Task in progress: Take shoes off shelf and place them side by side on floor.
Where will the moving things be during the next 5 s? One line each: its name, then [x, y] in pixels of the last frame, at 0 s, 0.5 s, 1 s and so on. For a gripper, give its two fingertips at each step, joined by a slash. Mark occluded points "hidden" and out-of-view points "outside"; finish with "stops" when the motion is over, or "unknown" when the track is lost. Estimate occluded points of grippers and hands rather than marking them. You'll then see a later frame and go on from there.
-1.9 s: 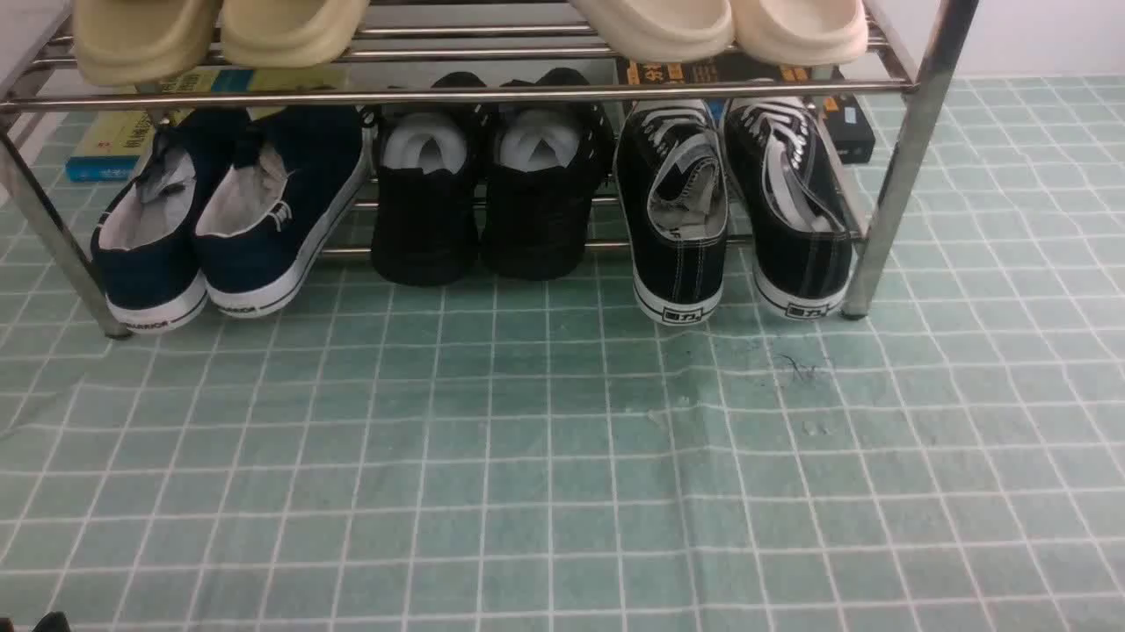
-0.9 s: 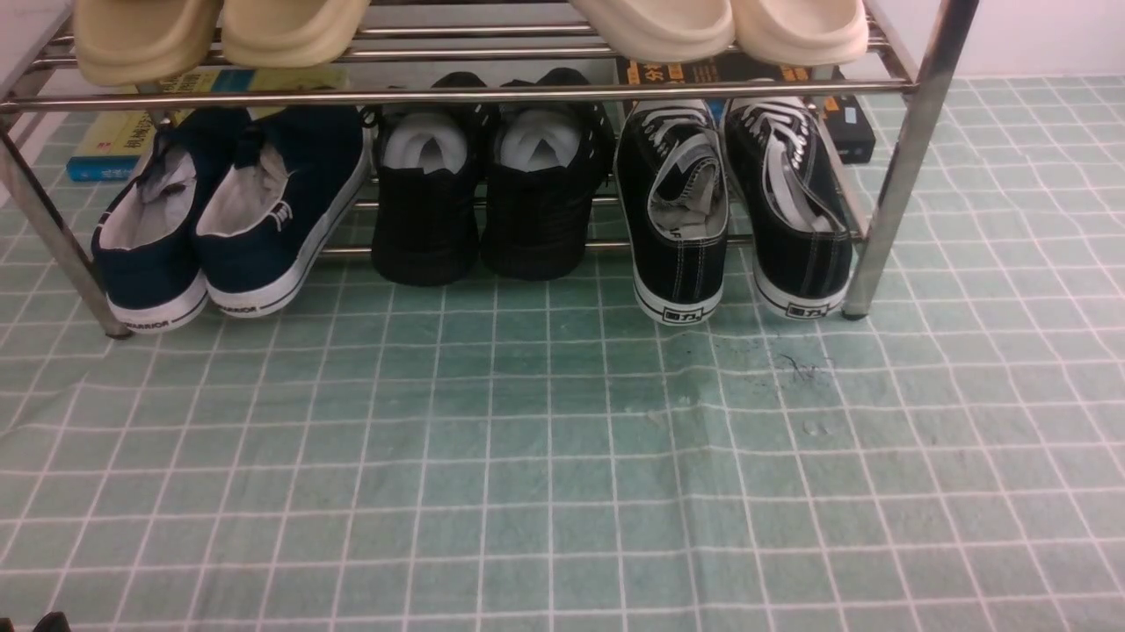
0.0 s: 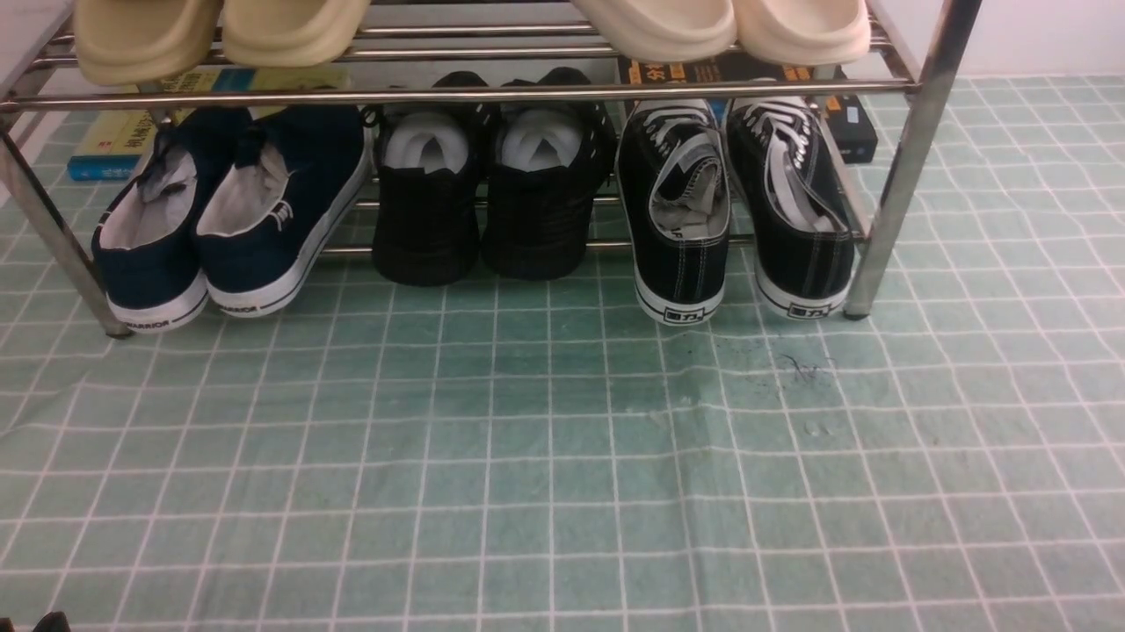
black canvas sneaker with white laces: [673, 207] [673, 207] [673, 207] [673, 207] [673, 207] [673, 207] [684, 242] [708, 237] [714, 377] [696, 414] [646, 407]
robot's right gripper: outside [1060, 461]/[1061, 461] [789, 402]/[791, 401] [712, 225]/[758, 217] [684, 210]/[737, 205] [689, 233]/[731, 229] [727, 241]/[729, 240] [770, 220]/[773, 220] [867, 403]/[871, 403] [751, 407]/[755, 408] [704, 430]/[709, 431]

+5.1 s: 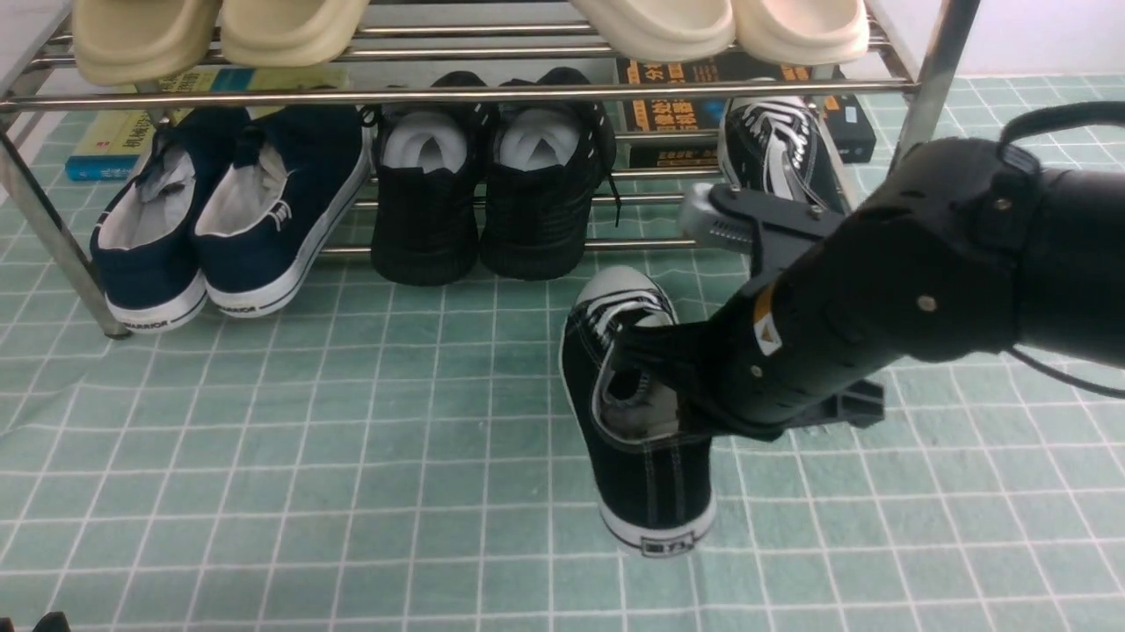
black canvas sneaker with white laces: [636, 411] [608, 423] [604, 441] stops
black canvas sneaker with white laces: [789, 202] [789, 202] [789, 202] [789, 202] [789, 202] [790, 202] [791, 202] [840, 236] [889, 292] [810, 337] [763, 354]
robot's right gripper: [689, 424]/[694, 425] [652, 434]/[658, 435] [622, 437]/[666, 451] [725, 281]/[774, 281] [747, 248]/[791, 236] [742, 212]/[790, 193] [742, 234]/[783, 221] [800, 207]/[803, 206] [861, 320]/[864, 320] [740, 357]/[744, 357] [725, 355]/[728, 354]

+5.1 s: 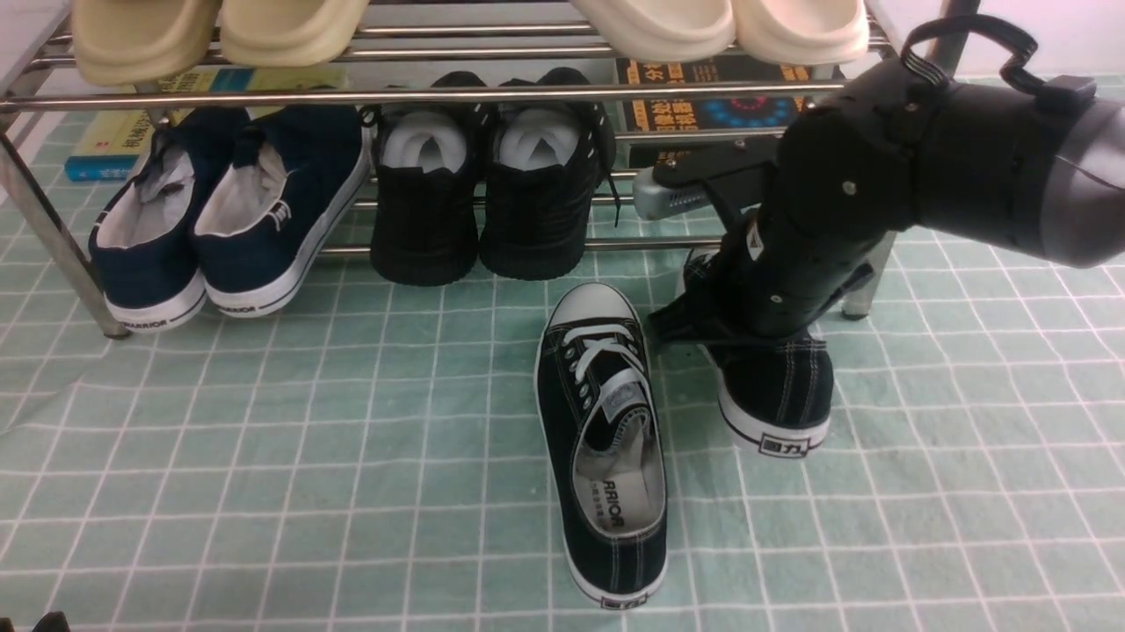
black canvas sneaker with white laces: [759, 353] [740, 376] [712, 411] stops
robot's right gripper: [720, 354]/[724, 353] [692, 386]/[699, 385] [664, 428]/[717, 418] [821, 370]/[821, 370] [998, 539]/[999, 539] [973, 520]/[974, 519] [972, 521]/[975, 519] [1026, 528]/[1031, 524] outside outside outside

